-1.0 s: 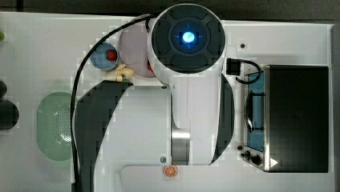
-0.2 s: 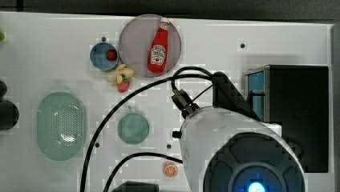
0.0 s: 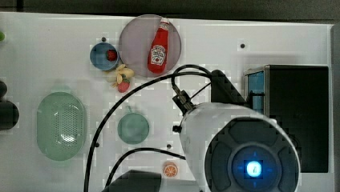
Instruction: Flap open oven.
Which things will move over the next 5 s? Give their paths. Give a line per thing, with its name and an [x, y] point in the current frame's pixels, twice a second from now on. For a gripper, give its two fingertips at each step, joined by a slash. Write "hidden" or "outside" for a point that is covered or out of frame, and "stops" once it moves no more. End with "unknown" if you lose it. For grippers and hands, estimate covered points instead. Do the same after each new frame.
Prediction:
blue toaster oven door with black handle: [254, 110] [254, 110] [254, 110] [254, 110] [254, 110] [254, 110] [251, 110] [245, 110] [240, 110] [235, 110] [230, 109]
gripper: [204, 131]/[187, 108] [203, 126]/[196, 117] [238, 125]/[228, 118] [268, 120]/[258, 117] [267, 119]/[259, 117] [263, 117]/[255, 116] [265, 117]/[256, 116] [249, 112]/[242, 112] [231, 110]/[223, 110] [211, 113]/[204, 113] [205, 115]/[199, 115]

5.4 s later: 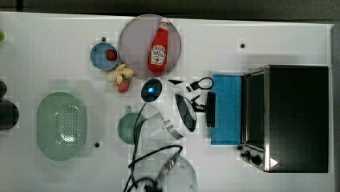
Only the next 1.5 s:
gripper: [201, 110]/[194, 109] [184, 91]/[177, 85] [194, 104]/[186, 95] [202, 127]/[194, 117]

